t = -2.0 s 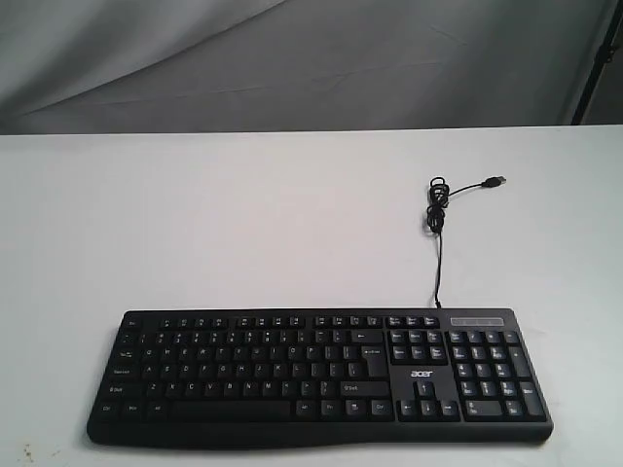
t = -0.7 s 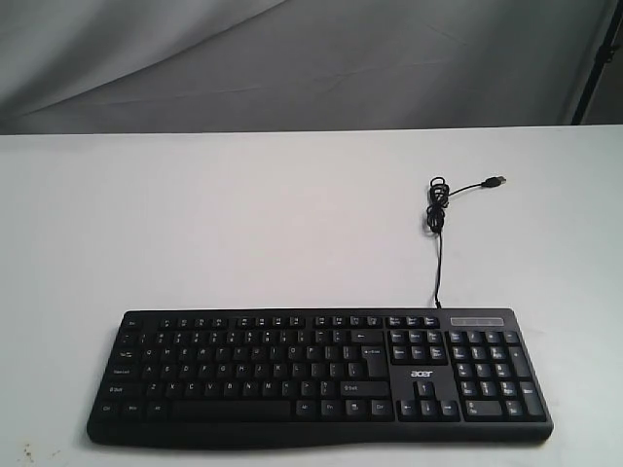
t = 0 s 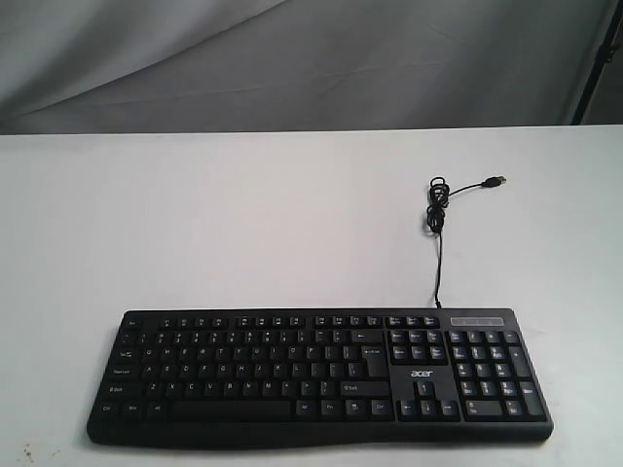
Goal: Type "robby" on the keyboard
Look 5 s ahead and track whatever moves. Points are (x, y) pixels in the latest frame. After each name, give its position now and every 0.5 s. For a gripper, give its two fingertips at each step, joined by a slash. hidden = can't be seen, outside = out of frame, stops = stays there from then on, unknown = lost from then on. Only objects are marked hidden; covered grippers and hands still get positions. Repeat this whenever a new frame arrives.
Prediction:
robot's right gripper: outside (373, 120)/(373, 120) (241, 313)/(241, 313) (178, 319)/(178, 319) (189, 335)/(189, 335) (190, 332)/(190, 332) (190, 339)/(190, 339) (193, 346)/(193, 346) stops

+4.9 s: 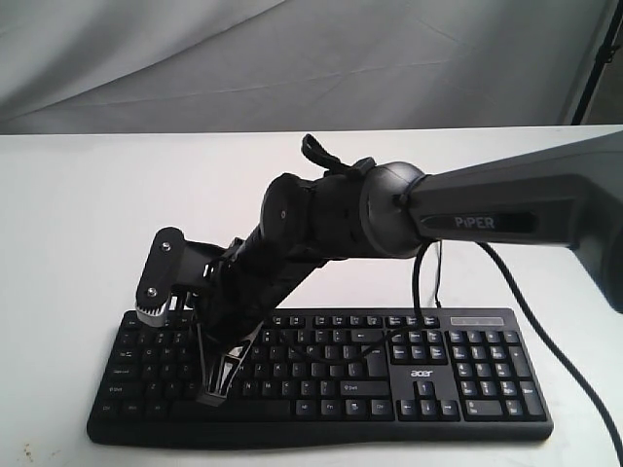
robot's right gripper: (193, 348)/(193, 348) (194, 352)/(194, 352) (187, 336)/(187, 336) (254, 333)/(254, 333) (282, 335)/(282, 335) (283, 337)/(283, 337) (286, 345)/(286, 345) (285, 345)/(285, 345) (281, 337)/(281, 337) (231, 343)/(231, 343) (219, 369)/(219, 369)

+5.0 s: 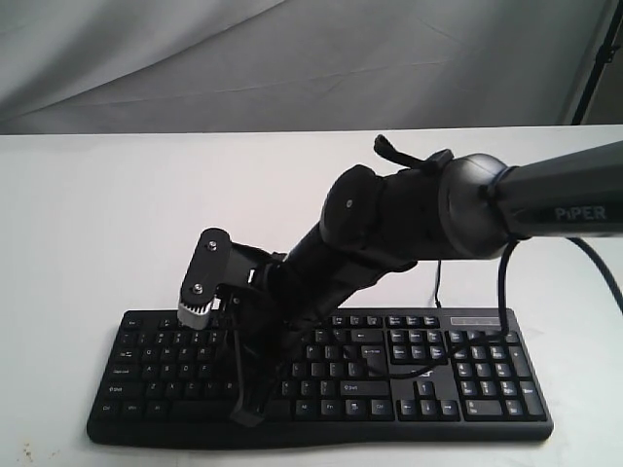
robot's right gripper: (219, 369)/(219, 369) (218, 377)/(218, 377) (216, 385)/(216, 385) (218, 388)/(218, 388) (218, 391)/(218, 391) (217, 393)/(217, 393) (214, 373)/(214, 373) (214, 364)/(214, 364) (219, 382)/(219, 382) (219, 383)/(219, 383) (219, 389)/(219, 389)

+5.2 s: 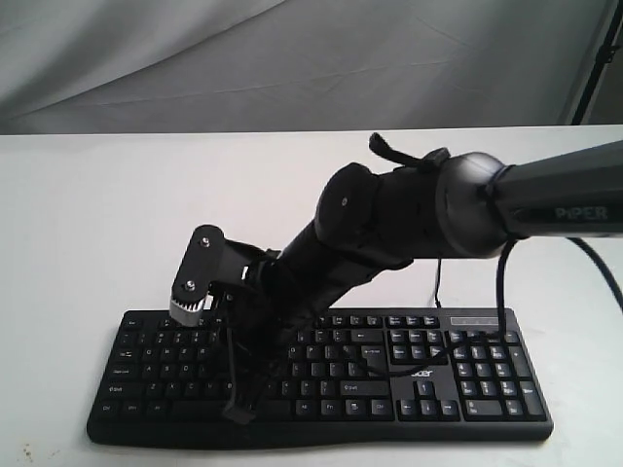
robot's right gripper: (213, 368)/(213, 368) (228, 321)/(228, 321) (230, 343)/(230, 343) (231, 351)/(231, 351) (229, 353)/(229, 353) (214, 284)/(214, 284) outside outside outside outside outside

